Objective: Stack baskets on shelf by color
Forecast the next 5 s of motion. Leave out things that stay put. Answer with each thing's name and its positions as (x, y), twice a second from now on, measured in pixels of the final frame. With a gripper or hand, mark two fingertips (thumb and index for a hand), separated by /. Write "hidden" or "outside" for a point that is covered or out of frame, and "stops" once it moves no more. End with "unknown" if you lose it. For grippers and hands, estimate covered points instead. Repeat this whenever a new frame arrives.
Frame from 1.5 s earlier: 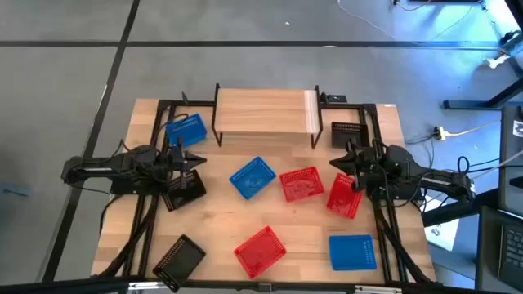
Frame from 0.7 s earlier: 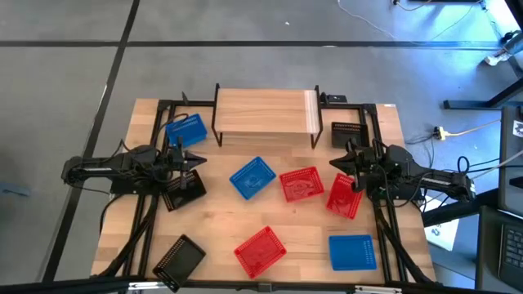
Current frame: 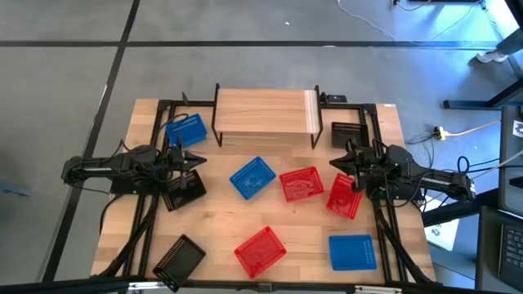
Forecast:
robot's left gripper: (207, 161)/(207, 161) (207, 161)/(207, 161) (207, 160)/(207, 160) (200, 149)/(200, 149) (191, 158)/(191, 158) (191, 178)/(191, 178) (190, 178)/(192, 180) (192, 187)/(195, 190) (197, 196)/(200, 200) (200, 197)/(202, 200) (202, 193)/(204, 197)

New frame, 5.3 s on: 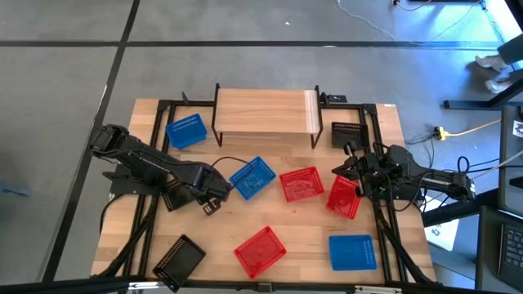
black plastic basket: (184, 190) (184, 190) (185, 193) (181, 186) (204, 155) (219, 120) (228, 113) (230, 114) (231, 114) (233, 115) (235, 116)
robot's left gripper: (202, 194)/(205, 197) (201, 195)/(203, 198) (205, 196)/(205, 196) (201, 187)/(201, 187) (221, 147)/(221, 147) (236, 103)/(236, 103) (244, 102)/(244, 102) (243, 100)/(244, 100) (241, 95)/(244, 96) (233, 135)/(233, 139) (233, 157)/(233, 161)
robot's right gripper: (332, 171)/(332, 170) (332, 171)/(332, 170) (332, 167)/(332, 167) (334, 158)/(334, 157) (330, 153)/(330, 153) stops

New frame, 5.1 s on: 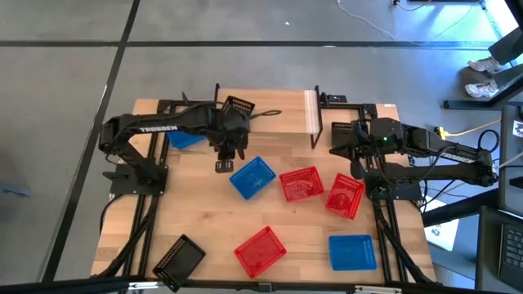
red plastic basket: (302, 184) (302, 184) (302, 184) (302, 184) (302, 184) (302, 184) (302, 184) (302, 184) (301, 184) (298, 170) (293, 149)
robot's left gripper: (234, 153)/(234, 157) (239, 136)/(239, 140) (239, 131)/(239, 134) (236, 143)/(237, 146) (230, 155)/(231, 159) (218, 162)/(219, 166) stops
robot's right gripper: (329, 152)/(329, 151) (329, 152)/(329, 151) (329, 152)/(329, 151) (327, 149)/(327, 148) (331, 152)/(331, 151) (317, 164)/(318, 158) (299, 177)/(298, 169) (297, 176)/(296, 169) (293, 175)/(293, 172) (293, 160)/(293, 160) (279, 131)/(279, 130)

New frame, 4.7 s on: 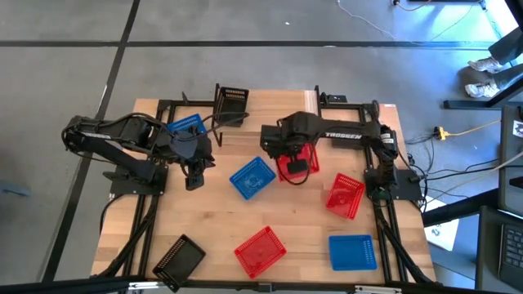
red plastic basket: (297, 161) (291, 141) (284, 122) (277, 111) (272, 111) (269, 112) (266, 113) stops
human hand: outside outside outside (315, 292)/(320, 287) (275, 292)/(272, 290) (263, 292)/(265, 285) (282, 292)/(284, 283) (293, 292)/(295, 283) outside outside outside
robot's right gripper: (288, 149)/(288, 149) (276, 115)/(276, 115) (276, 101)/(276, 101) (269, 98)/(269, 98) (263, 104)/(263, 104) (259, 106)/(258, 105) (255, 106)/(252, 104) (269, 105)/(267, 102) (281, 142)/(281, 142) (271, 147)/(271, 147) (271, 134)/(271, 134)

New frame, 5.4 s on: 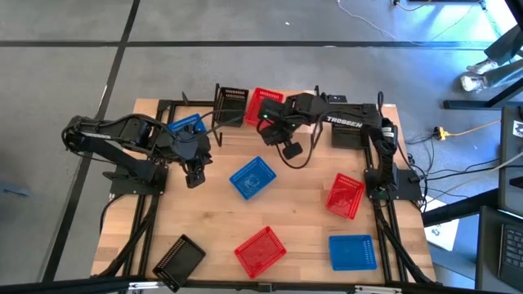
blue plastic basket: (253, 178) (253, 178) (253, 178) (253, 178) (253, 178) (253, 178) (259, 185) (268, 171) (278, 151) (288, 131) (307, 119)
robot's right gripper: (274, 142)/(274, 142) (276, 168)/(276, 168) (273, 168)/(275, 164) (268, 173)/(272, 168) (268, 171)/(271, 166) (268, 170)/(271, 166) (266, 170)/(266, 169) (273, 171)/(273, 171) (281, 151)/(281, 151) (299, 112)/(299, 112) (314, 102)/(314, 102)

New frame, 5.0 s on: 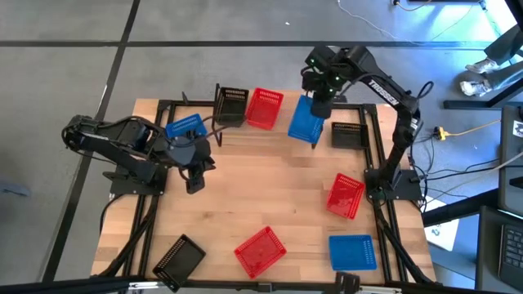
robot's left gripper: (215, 163)/(216, 167) (216, 157)/(217, 161) (216, 156)/(217, 160) (216, 146)/(217, 150) (216, 146)/(217, 150) (203, 161)/(205, 165) (185, 197)/(185, 201) (179, 223)/(178, 227) (188, 232)/(187, 236) stops
robot's right gripper: (314, 102)/(314, 102) (312, 98)/(312, 98) (308, 95)/(308, 95) (304, 97)/(304, 97) (305, 91)/(306, 85) (295, 113)/(294, 107) (294, 148)/(291, 142) (295, 173)/(290, 167) (292, 178)/(288, 172) stops

